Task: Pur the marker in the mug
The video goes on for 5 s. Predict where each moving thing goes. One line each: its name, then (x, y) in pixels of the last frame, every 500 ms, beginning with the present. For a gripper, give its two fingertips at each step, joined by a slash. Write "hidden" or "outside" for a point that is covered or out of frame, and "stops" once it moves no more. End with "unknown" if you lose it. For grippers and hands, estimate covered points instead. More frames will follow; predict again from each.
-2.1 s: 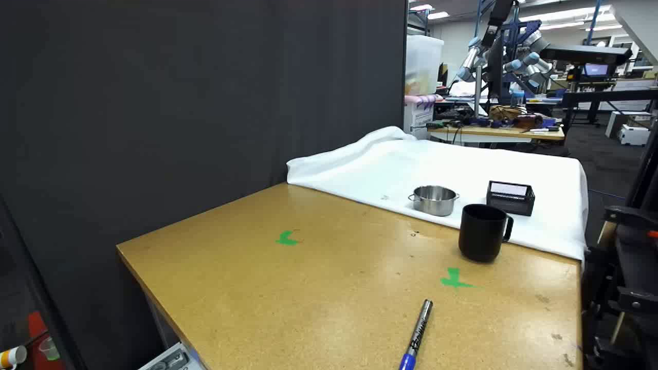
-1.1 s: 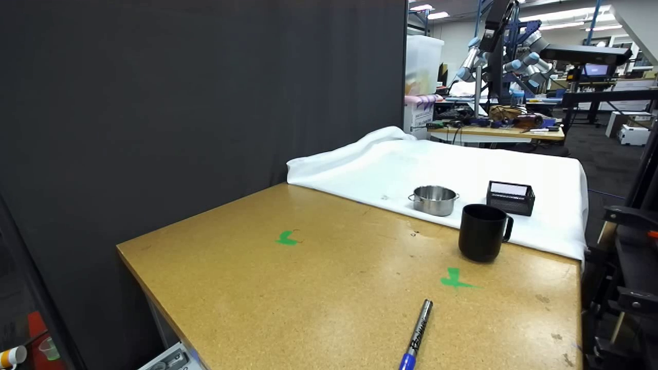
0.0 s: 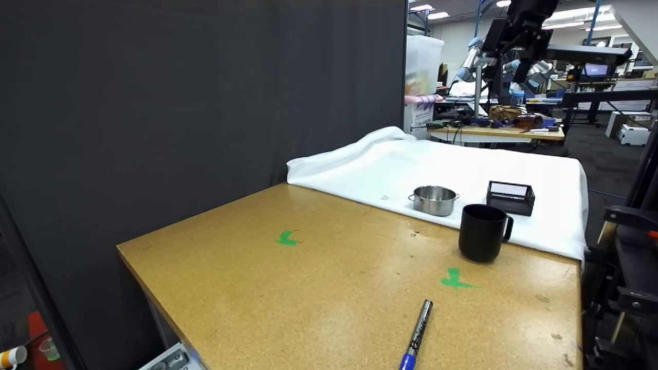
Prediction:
gripper: (515, 82)/(489, 79) (532, 118)/(497, 115) (532, 151)/(481, 144) (530, 167)/(477, 160) (548, 201)/(487, 195) (552, 247)/(480, 238) (534, 282)/(462, 264) (506, 312)/(438, 292) (487, 349)/(419, 329) (459, 348)/(396, 328) (475, 358)/(411, 338)

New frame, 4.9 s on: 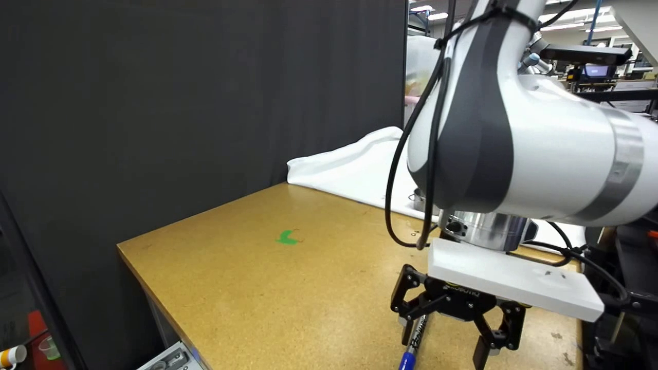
marker with blue cap: (416, 337) (416, 337) (416, 337) (416, 337) (416, 337) (416, 337) (410, 337) (396, 281) (414, 239) (442, 204) (469, 168)
gripper: (474, 360)/(409, 340) (463, 348)/(403, 329) (441, 336)/(383, 317) (409, 316)/(378, 306) (426, 327)/(387, 317) (439, 341)/(395, 330) (415, 339)/(403, 336) (403, 305)/(391, 301) (408, 174)/(399, 171) (456, 160)/(447, 158) (474, 176)/(466, 174)

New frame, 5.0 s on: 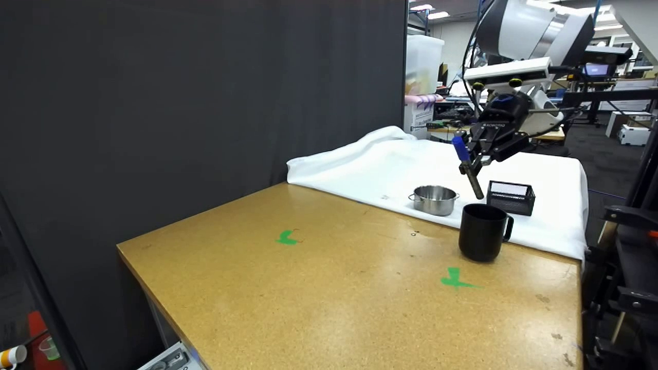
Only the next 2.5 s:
marker with blue cap: (469, 168) (474, 179) (480, 191) (478, 223) stops
gripper: (474, 176)/(466, 174) (494, 185)/(486, 184) (486, 201)/(478, 199) (491, 206)/(463, 197) (496, 204)/(452, 188) (487, 180)/(441, 162)

